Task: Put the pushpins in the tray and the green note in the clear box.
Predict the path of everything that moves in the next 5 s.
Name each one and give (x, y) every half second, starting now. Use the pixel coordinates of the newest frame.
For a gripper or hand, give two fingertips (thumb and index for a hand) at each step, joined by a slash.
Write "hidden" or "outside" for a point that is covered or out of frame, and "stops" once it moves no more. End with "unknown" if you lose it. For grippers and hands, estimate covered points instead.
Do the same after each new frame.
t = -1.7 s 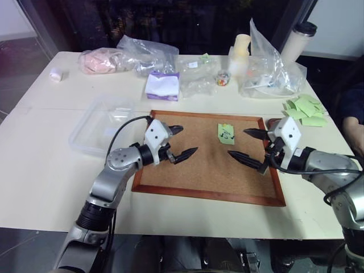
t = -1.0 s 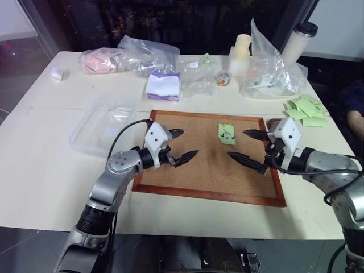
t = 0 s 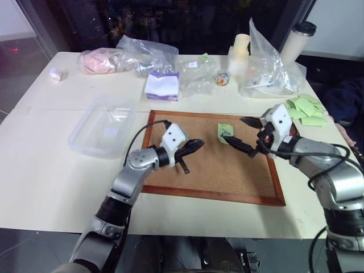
yellow pushpin: (225, 126) (225, 126) (225, 126) (224, 126) (231, 120) (241, 110) hidden hidden (281, 129) stops
left gripper: (203, 141)/(205, 143) (202, 145)/(204, 147) (202, 148)/(204, 150) stops
right gripper: (240, 118)/(222, 136) (232, 120)/(220, 131) (225, 122)/(219, 126) (222, 125)/(221, 126) (230, 119)/(229, 120) (256, 114)/(255, 115) (279, 121)/(277, 123) (276, 120)/(267, 122) (258, 124)/(246, 128) (234, 133)/(226, 138) (234, 136)/(232, 138)
human hand: (338, 125)/(336, 124) (341, 130)/(342, 131) (343, 134)/(348, 137) (346, 136)/(354, 138) (348, 137)/(355, 140) (349, 138)/(357, 142) (350, 138)/(357, 142) (351, 138)/(359, 142) (351, 137)/(358, 137) (346, 131)/(352, 127) (343, 128)/(351, 127)

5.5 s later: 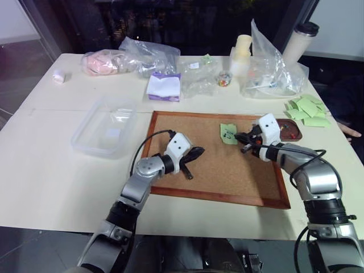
green note: (229, 134) (227, 135) (227, 135) (227, 135) (227, 135) (227, 135) (228, 132) (229, 127) (228, 123) (224, 128) (222, 131)
dark pushpin: (236, 136) (268, 115) (286, 115) hidden (283, 133) (283, 133) hidden hidden hidden (283, 133) (283, 133)
dark pushpin: (224, 135) (224, 138) (224, 138) (224, 138) hidden (224, 138) (224, 135) (224, 130) (223, 126) (219, 130) (219, 132)
left gripper: (203, 148)/(205, 150) (203, 150)/(205, 152) (203, 150)/(204, 152) (203, 150)/(205, 152) (203, 150)/(205, 152) (203, 150)/(205, 152) (203, 149)/(205, 152) (203, 149)/(205, 151) (202, 143)/(205, 146) (208, 119)/(214, 122) (216, 117)/(219, 117)
right gripper: (235, 135)/(234, 136) (267, 114)/(266, 115) (283, 117)/(281, 119) (277, 120)/(273, 122) (247, 121)/(237, 127) (227, 128)/(217, 137) (226, 130)/(219, 136) (225, 127)/(221, 130) (223, 125)/(222, 127) (219, 129)/(218, 130) (218, 130)/(217, 132)
human hand: (350, 139)/(361, 135) (351, 138)/(361, 137) (349, 135)/(359, 134) (349, 137)/(360, 135) (349, 137)/(358, 136) (349, 138)/(357, 137) (349, 138)/(357, 138) (349, 138)/(357, 138) (349, 138)/(357, 137) (346, 136)/(354, 134) (342, 130)/(349, 128)

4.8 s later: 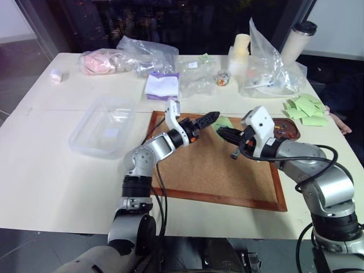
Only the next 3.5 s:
green note: (223, 129) (221, 133) (210, 143) (192, 139) (187, 134) (165, 127) (110, 107) (107, 135)
dark pushpin: (218, 131) (220, 132) (248, 110) (280, 119) hidden hidden hidden hidden
left gripper: (216, 113)/(220, 113) (216, 123)/(217, 124) (208, 134)/(209, 135) (191, 130)/(192, 131) (186, 123)/(188, 125) (164, 117)/(165, 118) (105, 94)/(109, 97) (96, 112)/(112, 119)
right gripper: (218, 130)/(217, 131) (219, 131)/(218, 133) (248, 109)/(247, 110) (280, 118)/(279, 119) (279, 121)/(272, 122) (250, 112)/(236, 127) (212, 117)/(206, 142) (208, 122)/(202, 147)
human hand: (344, 134)/(351, 131) (339, 123)/(344, 122) (340, 123)/(347, 123) (344, 130)/(351, 129) stops

